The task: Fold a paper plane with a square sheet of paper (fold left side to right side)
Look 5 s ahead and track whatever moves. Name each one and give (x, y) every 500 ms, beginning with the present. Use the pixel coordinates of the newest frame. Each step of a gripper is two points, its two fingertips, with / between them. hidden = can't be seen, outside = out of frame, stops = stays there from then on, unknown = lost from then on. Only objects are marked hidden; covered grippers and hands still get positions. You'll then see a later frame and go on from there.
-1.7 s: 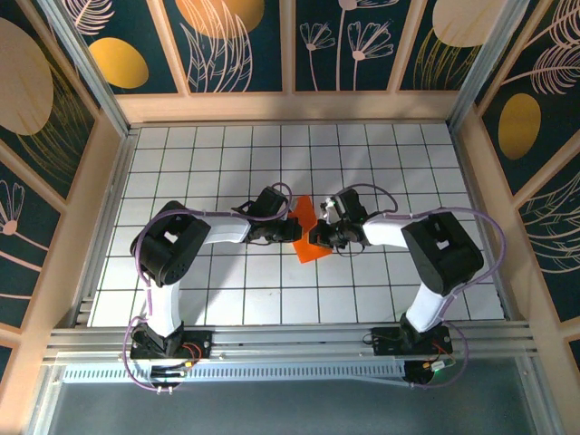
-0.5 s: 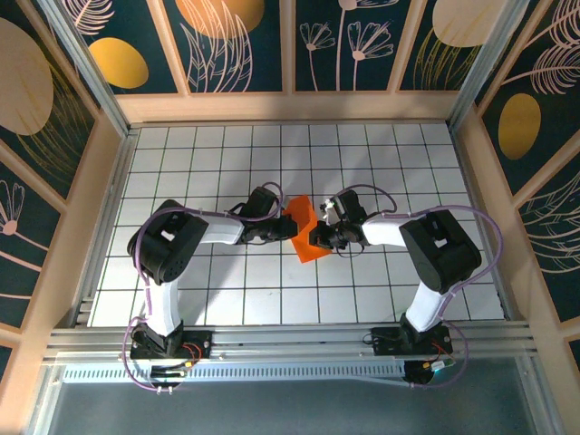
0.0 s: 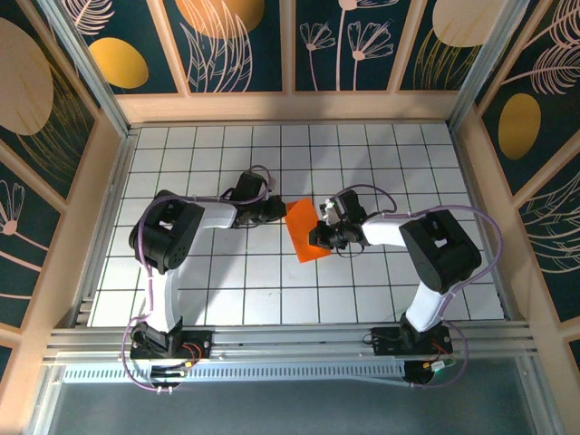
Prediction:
robot's left gripper: (284, 212)/(284, 212) (280, 202)/(280, 202) (271, 199)/(271, 199) (296, 219)/(296, 219) (293, 223)/(293, 223) (293, 223)/(293, 223) (293, 223)/(293, 223) (293, 223)/(293, 223) (293, 223)/(293, 223) (293, 223)/(293, 223) (289, 214)/(293, 214)
robot's right gripper: (310, 243)/(310, 243) (309, 243)/(310, 243) (307, 245)/(307, 245) (306, 245)/(306, 245) (299, 235)/(306, 238) (317, 235)/(328, 239) (317, 250)/(326, 254) (313, 248)/(321, 253) (312, 235)/(319, 240) (312, 221)/(317, 225) (316, 223)/(316, 224)

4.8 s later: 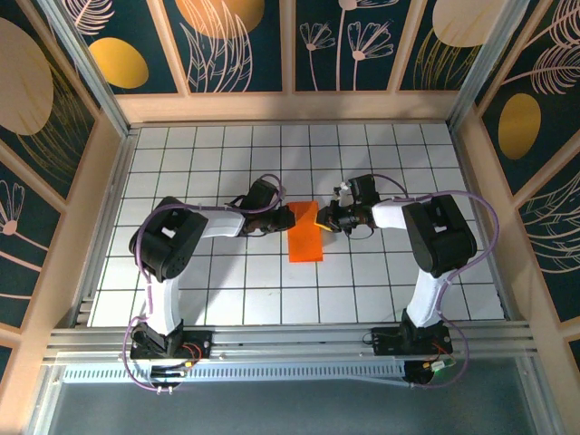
robot's left gripper: (292, 222)/(293, 222) (286, 215)/(295, 216) (311, 243)/(328, 255) (307, 245)/(325, 260) (312, 248)/(316, 251) (316, 246)/(316, 246) (307, 232)/(307, 232) (314, 236)/(314, 236) (312, 238)/(312, 238) (305, 239)/(305, 239) (303, 234)/(303, 234)
robot's right gripper: (315, 222)/(317, 224) (316, 225)/(316, 225) (316, 224)/(316, 224) (316, 224)/(316, 224) (316, 224)/(317, 224) (320, 203)/(328, 208) (346, 210)/(351, 213) (325, 243)/(325, 243) (324, 250)/(324, 250) stops

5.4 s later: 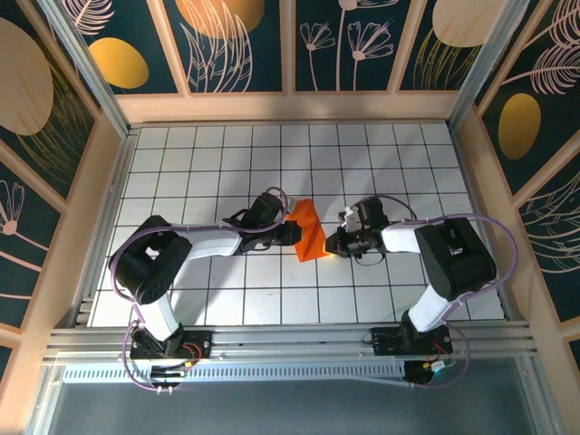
robot's right gripper: (324, 250)/(324, 250) (324, 250)/(324, 250) (323, 250)/(323, 250) (323, 250)/(323, 250) (323, 250)/(323, 250) (323, 250)/(323, 250) (323, 250)/(323, 250) (320, 241)/(320, 241) (306, 237)/(306, 237) (308, 241)/(308, 241) (309, 242)/(309, 242)

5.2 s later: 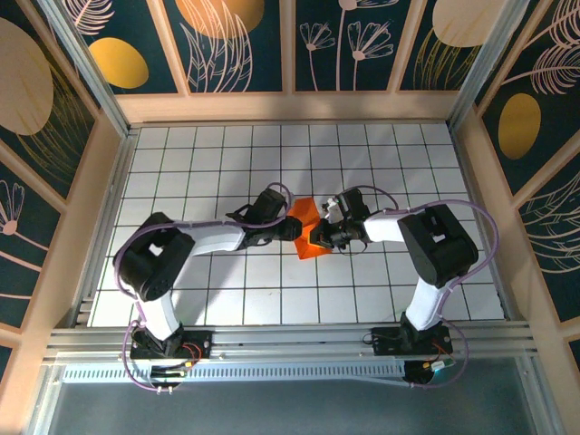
robot's left gripper: (293, 228)/(299, 228) (295, 246)/(295, 246) (306, 254)/(306, 254) (306, 256)/(306, 256) (306, 258)/(306, 258) (304, 259)/(304, 259) (308, 253)/(308, 253) (304, 256)/(304, 256) stops

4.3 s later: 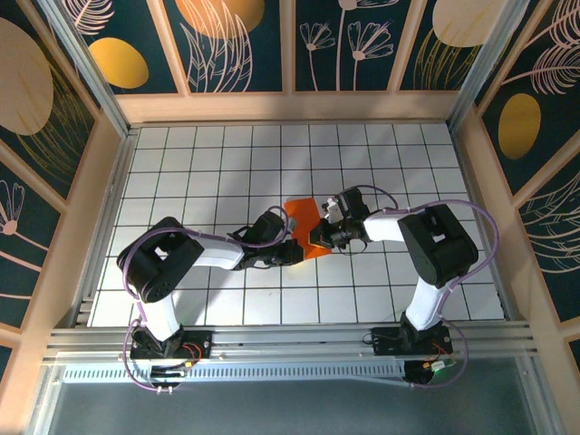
robot's left gripper: (302, 257)/(303, 257) (302, 257)/(302, 257) (302, 257)/(302, 257) (302, 257)/(302, 257) (301, 245)/(301, 245) (293, 240)/(293, 240) (293, 245)/(293, 245) stops
robot's right gripper: (309, 242)/(309, 243) (306, 239)/(306, 239) (307, 240)/(307, 240) (312, 229)/(313, 229) (306, 238)/(306, 238) (301, 242)/(302, 242) (301, 242)/(301, 242) (301, 242)/(301, 242) (301, 242)/(301, 242) (301, 237)/(301, 237) (301, 232)/(301, 232)

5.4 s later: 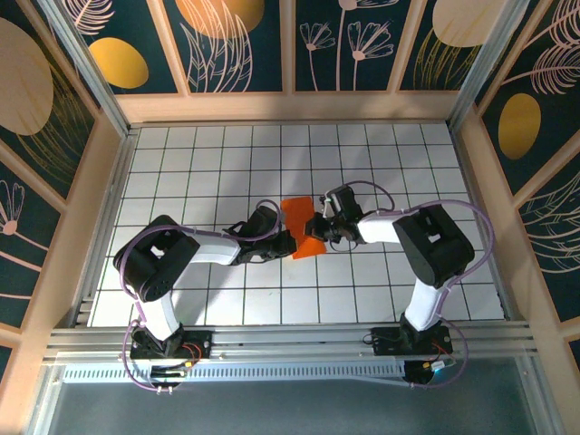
robot's left gripper: (294, 247)/(294, 247) (295, 246)/(295, 246) (295, 246)/(295, 246) (295, 245)/(295, 245) (298, 232)/(298, 232) (301, 243)/(301, 243) (306, 245)/(306, 245) (305, 246)/(305, 246) (303, 247)/(303, 247) stops
robot's right gripper: (306, 232)/(306, 232) (316, 224)/(316, 224) (327, 214)/(327, 214) (312, 226)/(312, 226) stops

